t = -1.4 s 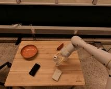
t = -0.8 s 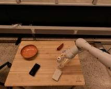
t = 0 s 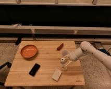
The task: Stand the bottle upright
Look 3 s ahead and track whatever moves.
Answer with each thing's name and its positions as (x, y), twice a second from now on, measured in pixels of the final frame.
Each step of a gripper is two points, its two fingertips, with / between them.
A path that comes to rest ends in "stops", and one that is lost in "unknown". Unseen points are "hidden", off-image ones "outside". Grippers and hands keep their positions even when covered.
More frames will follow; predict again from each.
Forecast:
clear plastic bottle: (64, 64) (65, 65) (66, 65) (66, 64) stops
robot's right gripper: (63, 64)/(62, 63) (64, 64)/(64, 63) (65, 64)/(65, 63) (66, 67)/(64, 61) (69, 68)/(65, 59) (70, 68)/(66, 58) (70, 68)/(66, 58)

